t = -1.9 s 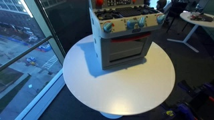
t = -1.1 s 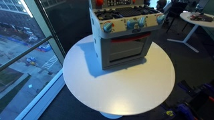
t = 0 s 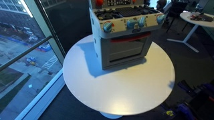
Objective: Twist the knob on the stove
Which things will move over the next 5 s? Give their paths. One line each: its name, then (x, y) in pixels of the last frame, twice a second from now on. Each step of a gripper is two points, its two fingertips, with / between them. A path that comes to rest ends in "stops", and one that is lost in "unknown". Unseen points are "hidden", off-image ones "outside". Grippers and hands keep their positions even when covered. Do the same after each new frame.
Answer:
gripper: outside (211, 5)/(198, 9) (200, 5)/(186, 8) (199, 6)/(185, 9) (192, 10)/(179, 13) (182, 13)/(170, 15) (171, 16)/(159, 17) (164, 17)/(152, 18) (164, 18)/(151, 19) (161, 18)/(148, 19) (157, 17)/(145, 19)

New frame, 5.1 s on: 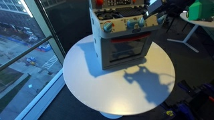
gripper: (156, 17)/(144, 18) (153, 19)/(141, 19) (151, 19)/(139, 19) (149, 19)/(140, 18) (146, 19)/(141, 19) (144, 19)/(142, 19) stops

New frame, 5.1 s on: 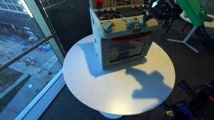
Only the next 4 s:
gripper: (145, 21)/(143, 19) (145, 21)/(143, 19) (150, 25)/(144, 17) (155, 25)/(145, 13) (159, 22)/(148, 13) (168, 22)/(156, 17) (180, 20)/(168, 19) (193, 14)/(182, 13) (209, 9)/(200, 9)

